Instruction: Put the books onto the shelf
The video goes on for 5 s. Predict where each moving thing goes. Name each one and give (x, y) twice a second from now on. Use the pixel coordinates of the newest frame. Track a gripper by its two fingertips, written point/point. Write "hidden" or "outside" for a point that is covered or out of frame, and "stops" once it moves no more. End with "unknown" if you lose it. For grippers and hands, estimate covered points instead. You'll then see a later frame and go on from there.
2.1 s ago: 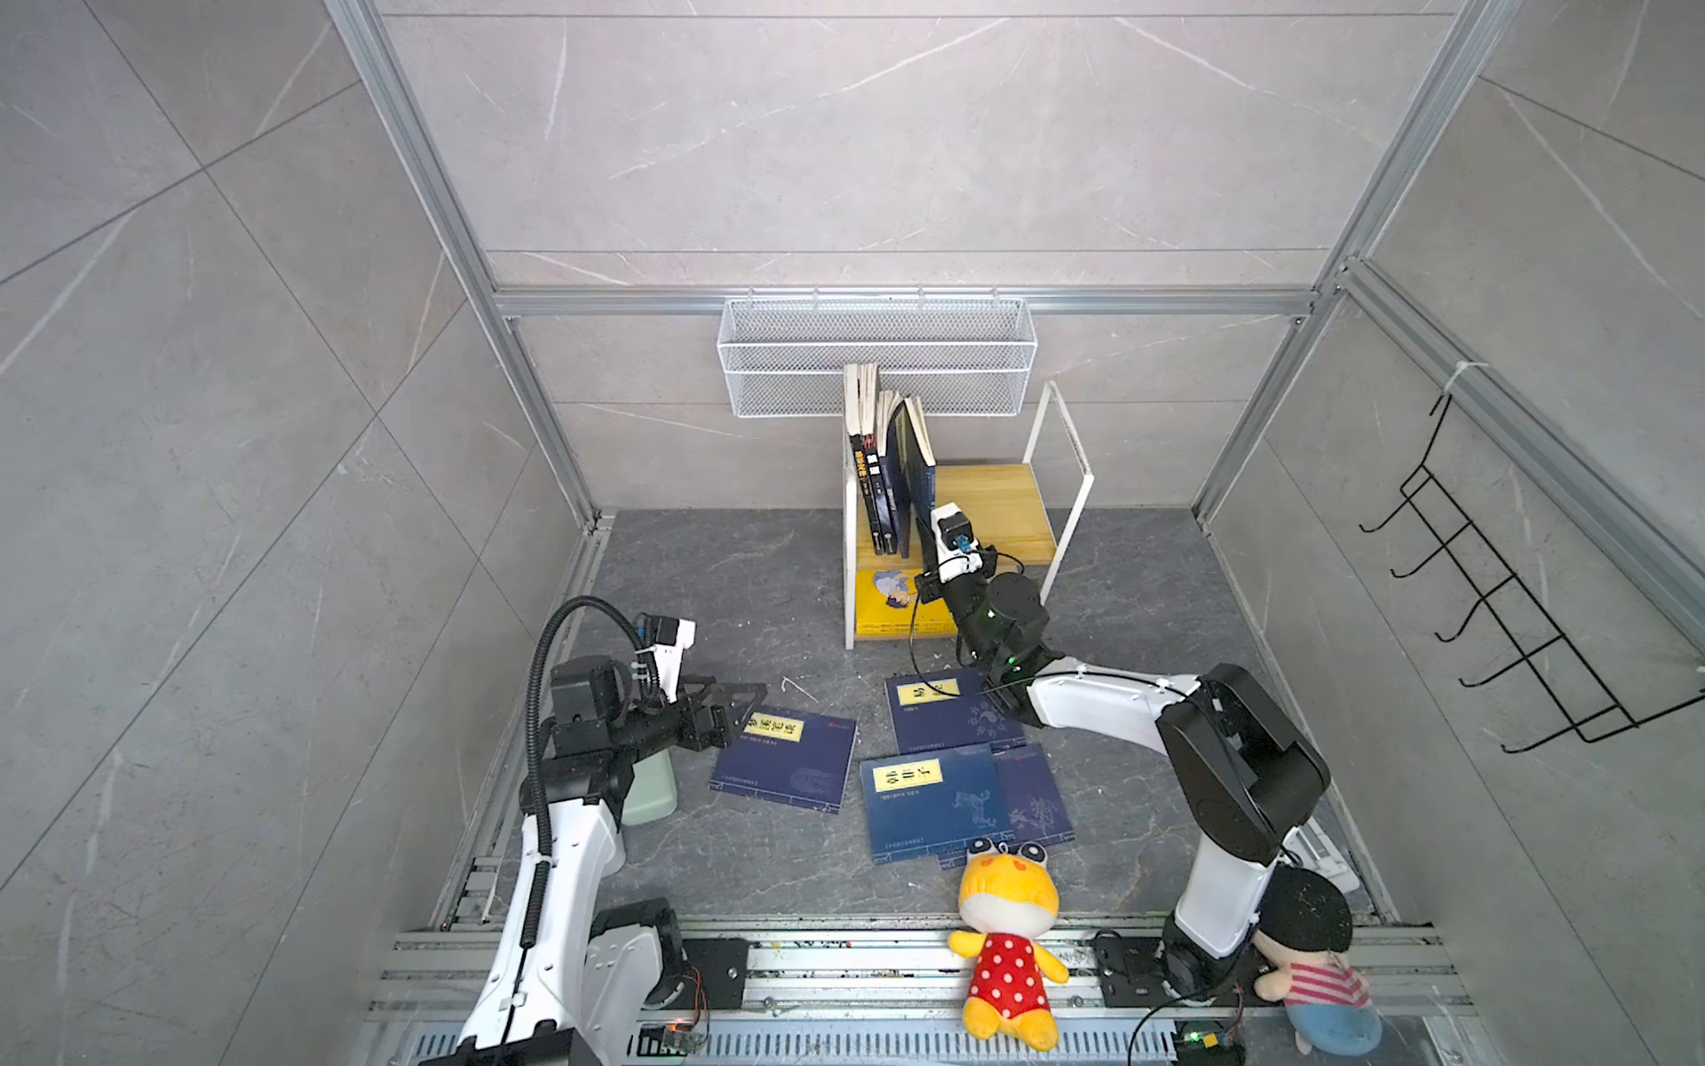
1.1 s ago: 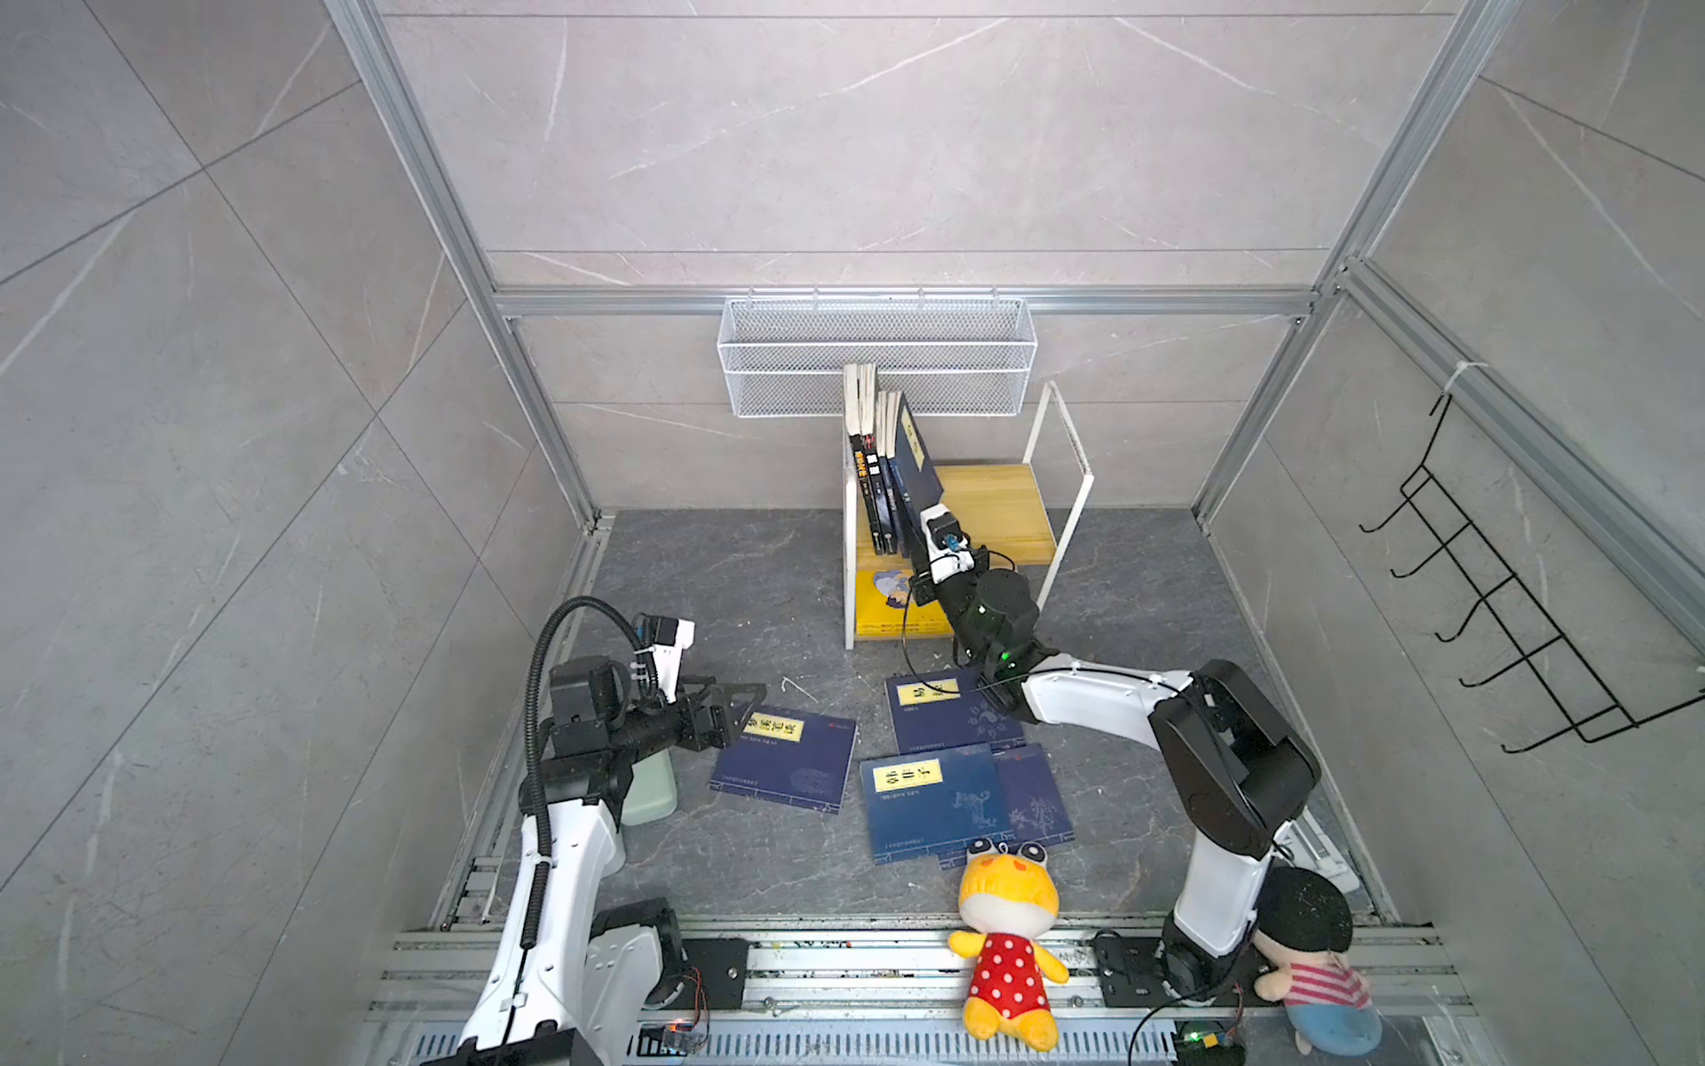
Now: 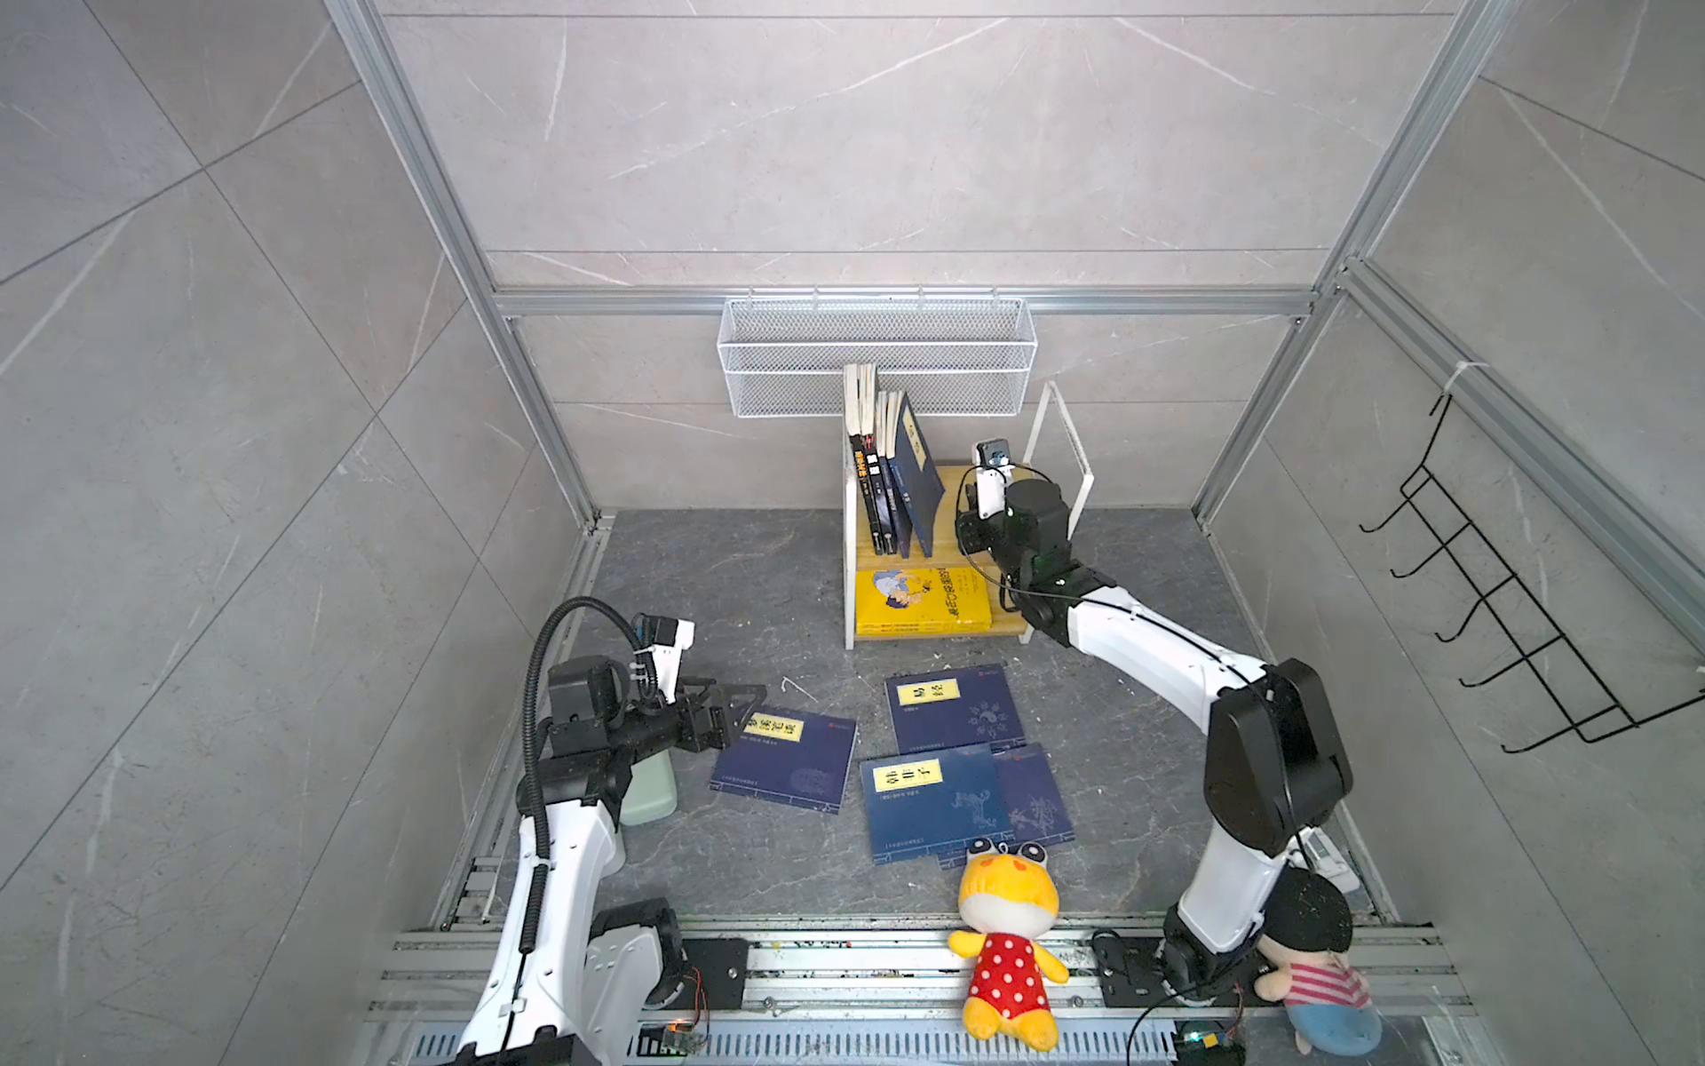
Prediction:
left gripper: (765, 690)/(754, 720) (765, 690)/(754, 720) (765, 690)/(754, 720) (765, 690)/(754, 720) (765, 690)/(754, 720) (768, 690)/(757, 720) (788, 700)/(777, 728) (819, 717)/(808, 744) (854, 757)/(842, 780) (875, 787)/(863, 803) (874, 788)/(866, 797)
right gripper: (954, 525)/(959, 514) (941, 527)/(947, 516) (930, 525)/(935, 514) (919, 524)/(924, 514) (914, 522)/(919, 512) (957, 521)/(962, 510) (987, 565)/(992, 555) (1004, 656)/(1009, 648) (1002, 745)/(1007, 735) (976, 795)/(981, 784) (962, 796)/(967, 785)

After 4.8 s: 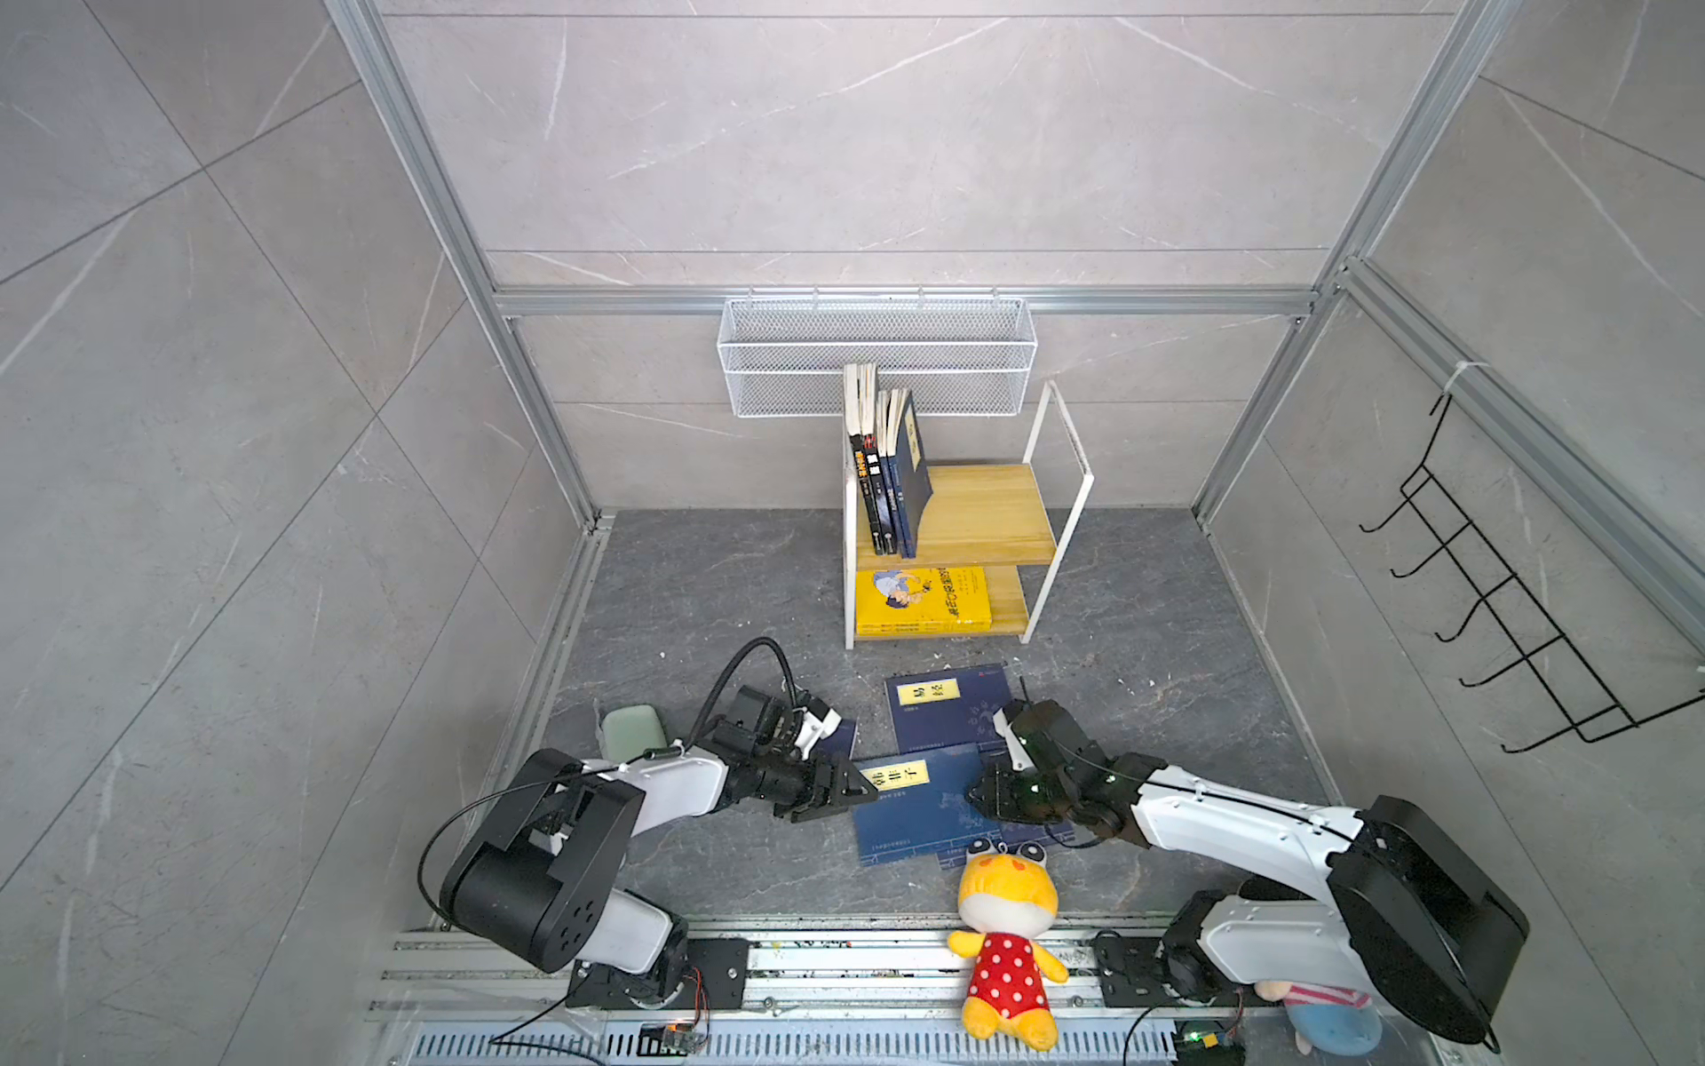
blue book with yellow label: (922, 802) (914, 797) (922, 778) (906, 742) (902, 728) (901, 725) (910, 711) (968, 654) (952, 619) (936, 590) (924, 594)
left gripper: (879, 789)/(869, 799) (869, 786)/(863, 794) (863, 765)/(858, 773) (854, 732)/(850, 740) (850, 720)/(847, 728) (847, 720)/(845, 728) (824, 699)/(816, 726) (757, 672)/(749, 701) (740, 673)/(733, 702) (725, 674)/(719, 704) (724, 674)/(719, 704)
right gripper: (964, 797)/(970, 786) (959, 794)/(964, 784) (967, 784)/(972, 773) (952, 791)/(965, 779) (939, 775)/(952, 760) (916, 762)/(924, 749) (923, 746)/(929, 738) (967, 685)/(973, 677) (950, 642)/(955, 634) (933, 608)/(939, 599) (924, 623)/(932, 610)

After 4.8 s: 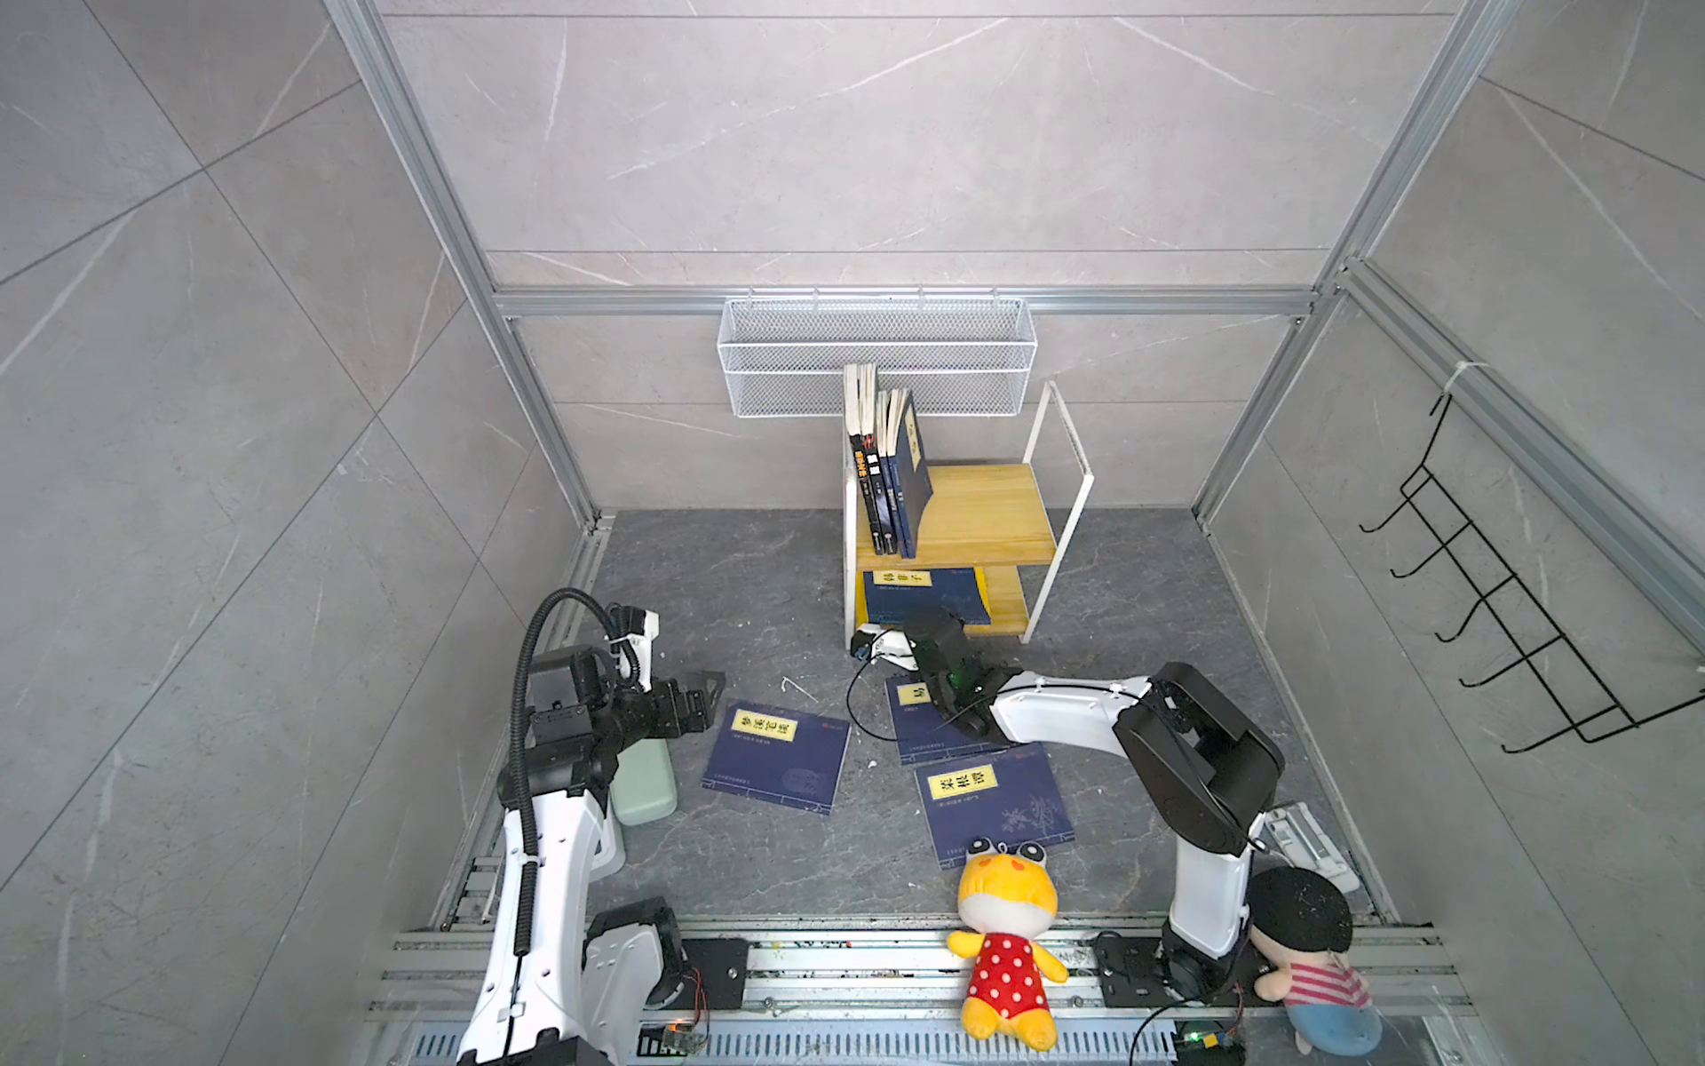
left gripper: (725, 674)/(719, 704) (724, 674)/(718, 704) (723, 674)/(717, 704) (722, 674)/(717, 704) (722, 674)/(717, 704) (722, 674)/(717, 704) (725, 674)/(720, 704) (748, 677)/(741, 707) (789, 690)/(778, 718) (823, 710)/(813, 735) (858, 730)/(847, 752)
right gripper: (924, 624)/(932, 610) (923, 621)/(931, 609) (922, 617)/(930, 608) (921, 613)/(929, 605) (918, 608)/(926, 600) (918, 604)/(925, 596) (922, 603)/(930, 595) (947, 625)/(956, 616) (985, 679)/(995, 668) (1004, 736)/(1012, 726) (1023, 794)/(1028, 784)

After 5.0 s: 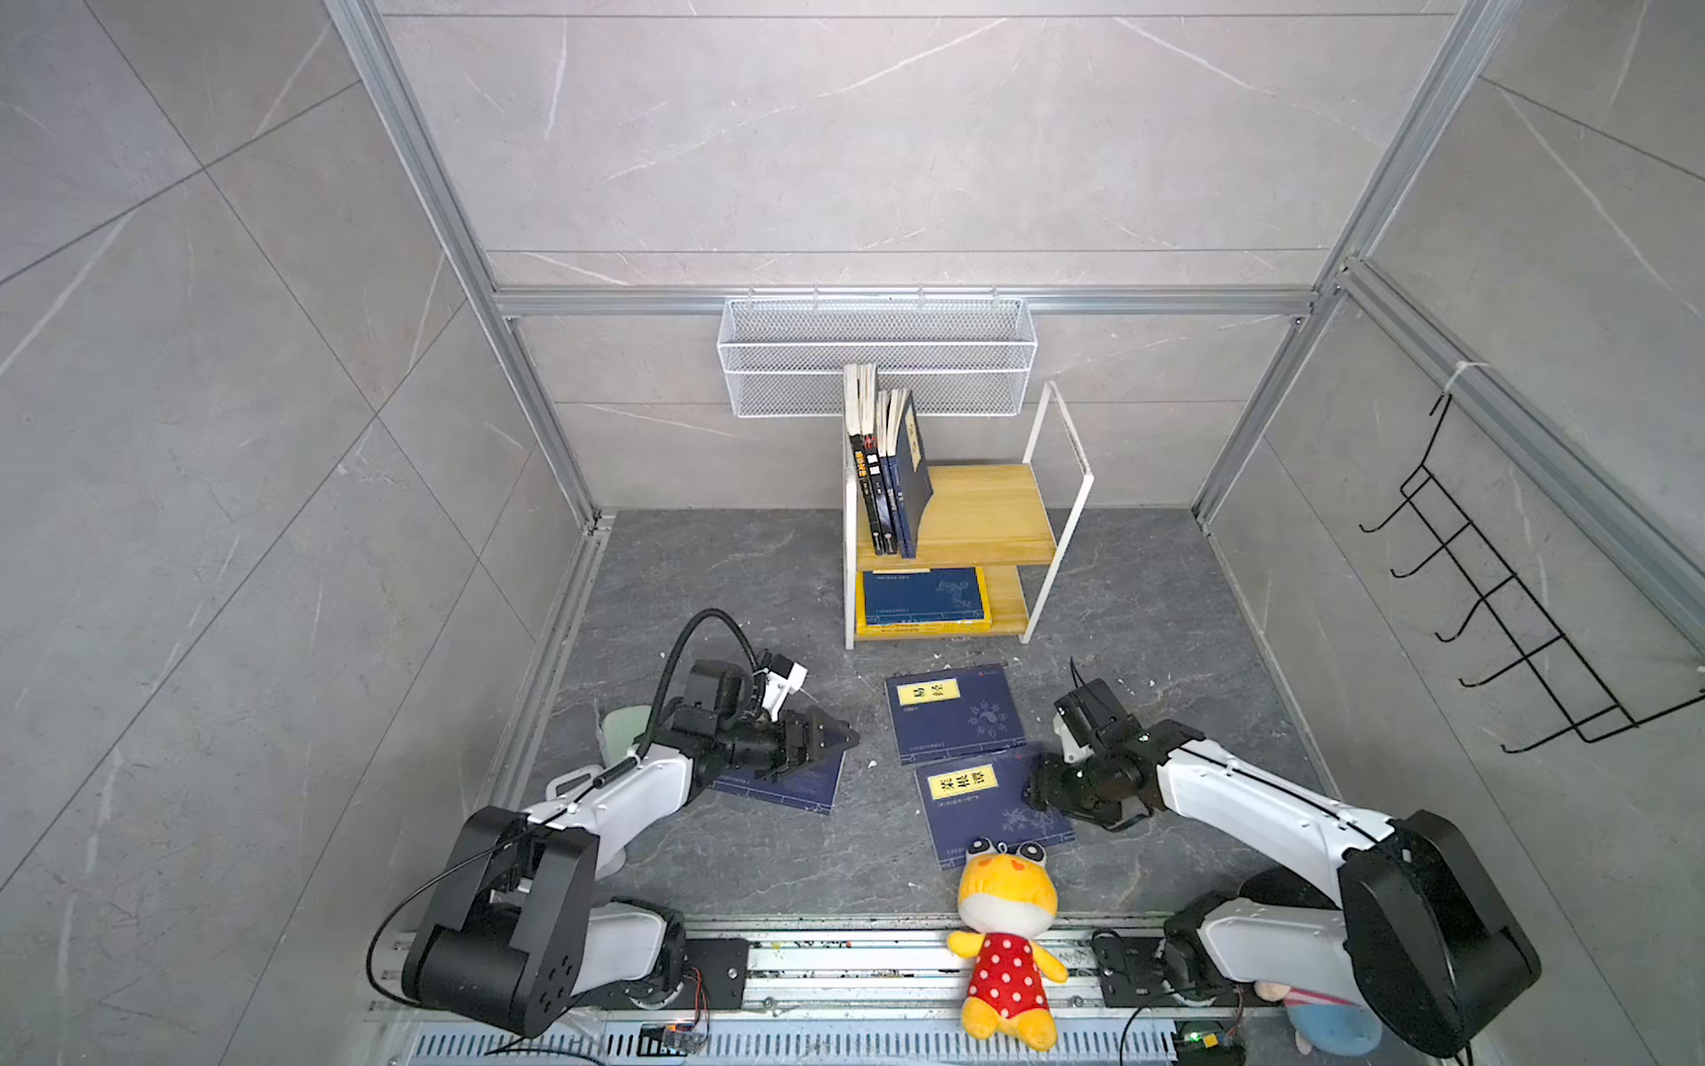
navy book with yellow label: (994, 805) (971, 805) (948, 805) (924, 805) (926, 778) (907, 736) (894, 722) (890, 717) (900, 707) (914, 695) (931, 674)
navy book with yellow label: (954, 712) (954, 712) (954, 712) (954, 712) (944, 694) (932, 677) stops
left gripper: (858, 730)/(847, 752) (866, 744)/(855, 762) (874, 757)/(863, 773) (882, 770)/(871, 784) (880, 745)/(873, 753) (866, 705)/(861, 713) (850, 692)/(845, 700) (845, 686)/(840, 700) (814, 676)/(808, 697) (776, 665)/(769, 692) (741, 658)/(734, 690)
right gripper: (1023, 794)/(1028, 784) (1004, 792)/(1010, 781) (986, 789)/(991, 778) (967, 786)/(972, 776) (977, 787)/(985, 776) (947, 790)/(962, 775) (916, 775)/(928, 759) (903, 745)/(911, 733) (918, 729)/(926, 719) (941, 718)/(947, 707) (963, 698)/(969, 687)

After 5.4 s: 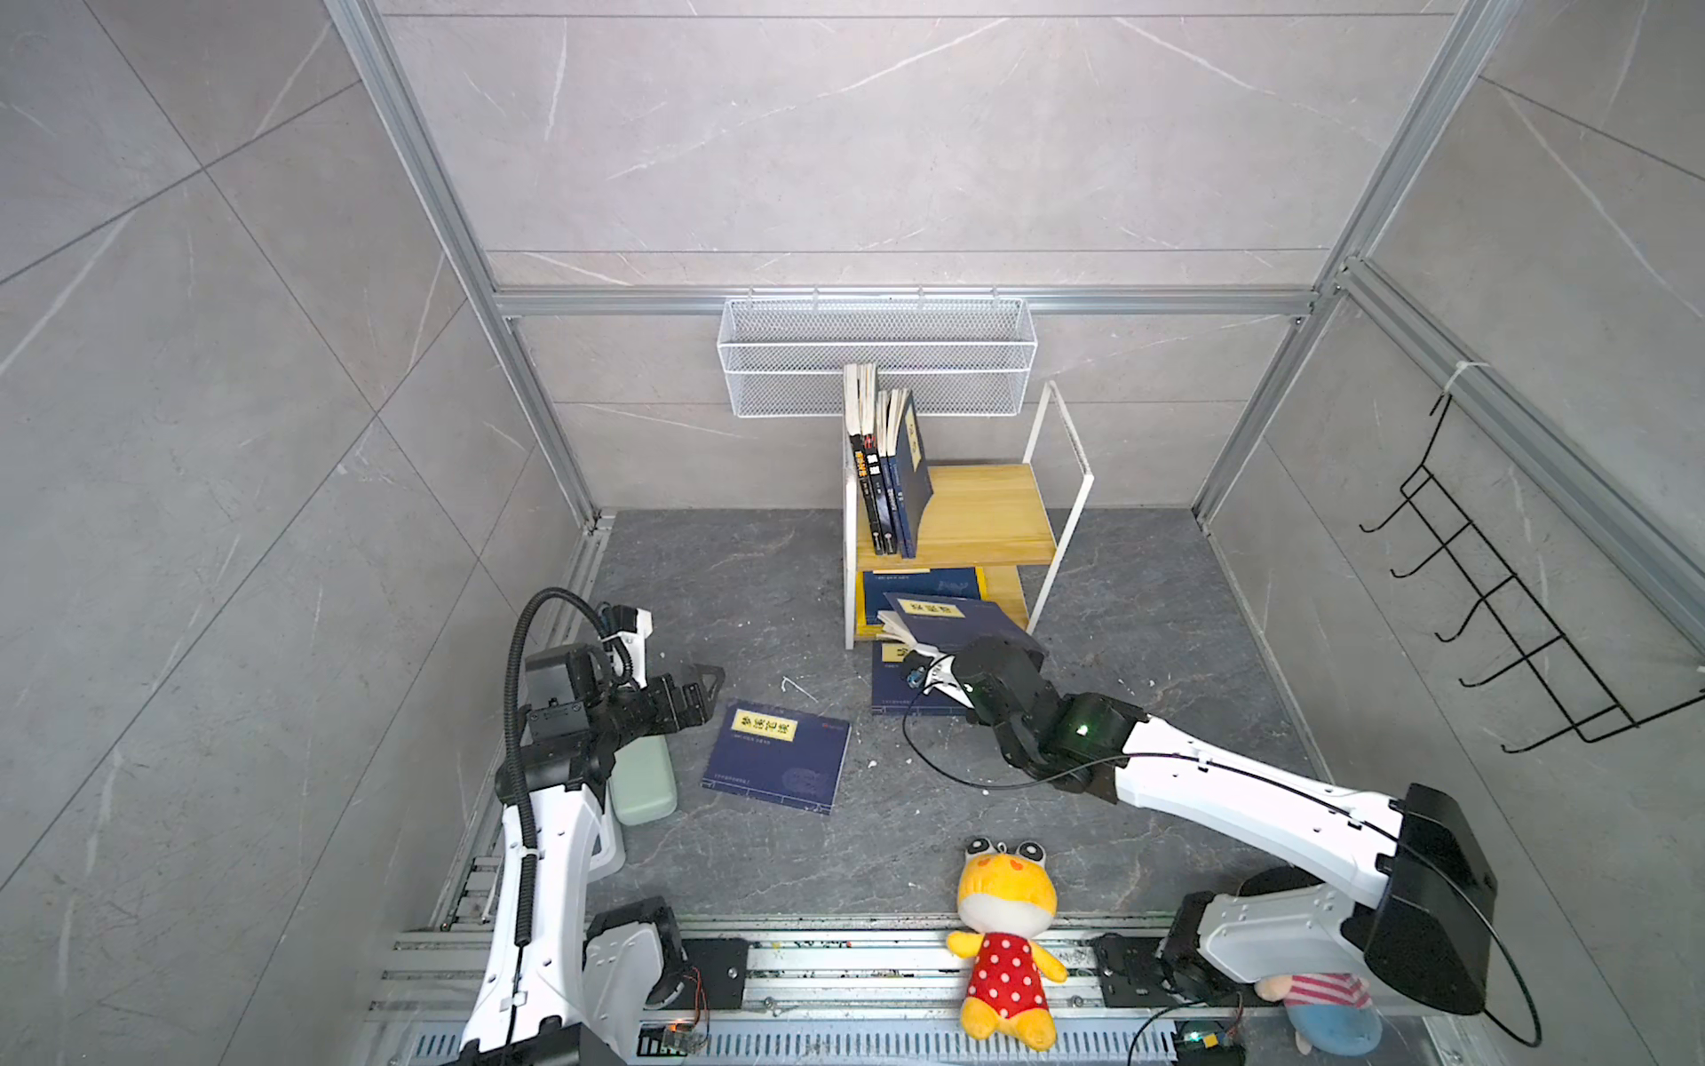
navy book with yellow label: (959, 629) (951, 613) (943, 597) (940, 605) (938, 618) (932, 605) (927, 594) stops
right gripper: (980, 653)/(986, 642) (963, 634)/(968, 624) (946, 616)/(951, 605) (935, 624)/(940, 613) (927, 637)/(932, 626) (921, 621)/(928, 609) (917, 610)/(926, 597) (922, 620)/(930, 610) (923, 614)/(931, 606) (915, 606)/(923, 598) (911, 602)/(919, 594)

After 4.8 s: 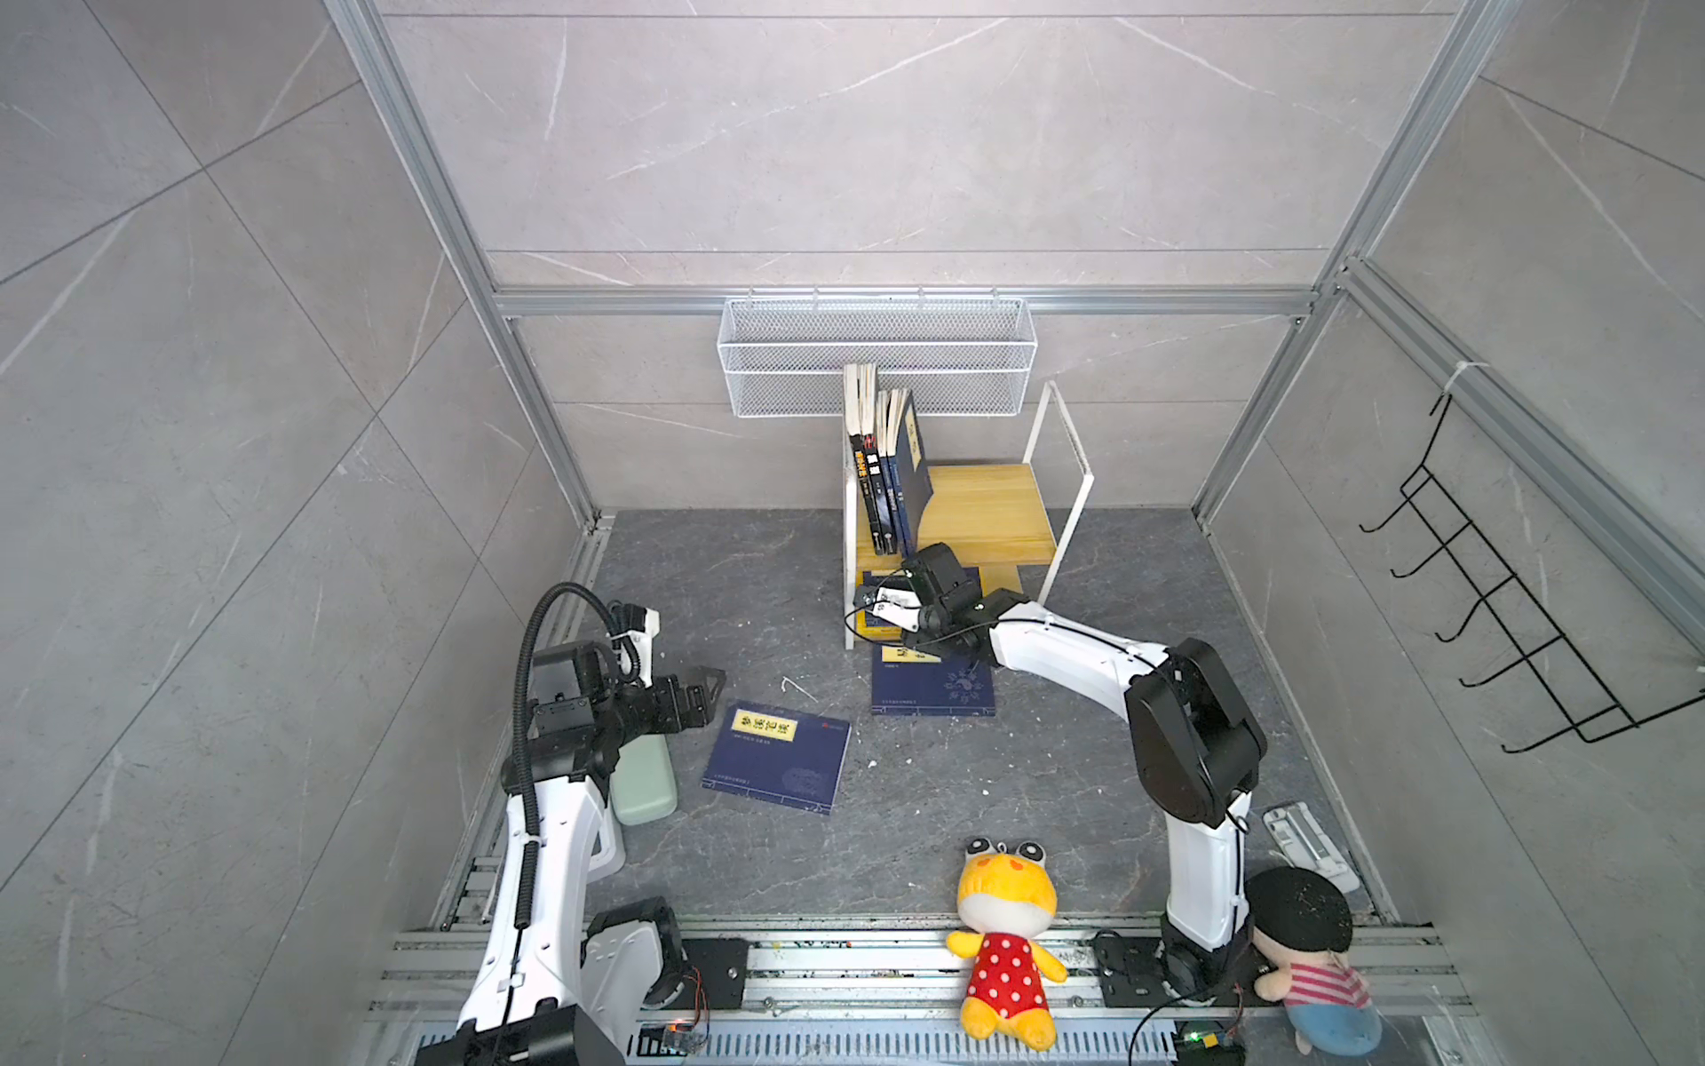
left gripper: (722, 672)/(717, 701) (722, 672)/(717, 701) (722, 672)/(717, 701) (722, 672)/(717, 701) (723, 673)/(717, 702) (733, 685)/(725, 711) (742, 702)/(731, 725) stops
right gripper: (911, 602)/(919, 594) (911, 602)/(919, 594) (916, 602)/(924, 594) (918, 602)/(926, 594) (914, 616)/(922, 608) (870, 720)/(880, 710) (829, 785)/(837, 775) (815, 784)/(823, 773) (815, 762)/(823, 752) (815, 760)/(823, 749) (819, 775)/(829, 762)

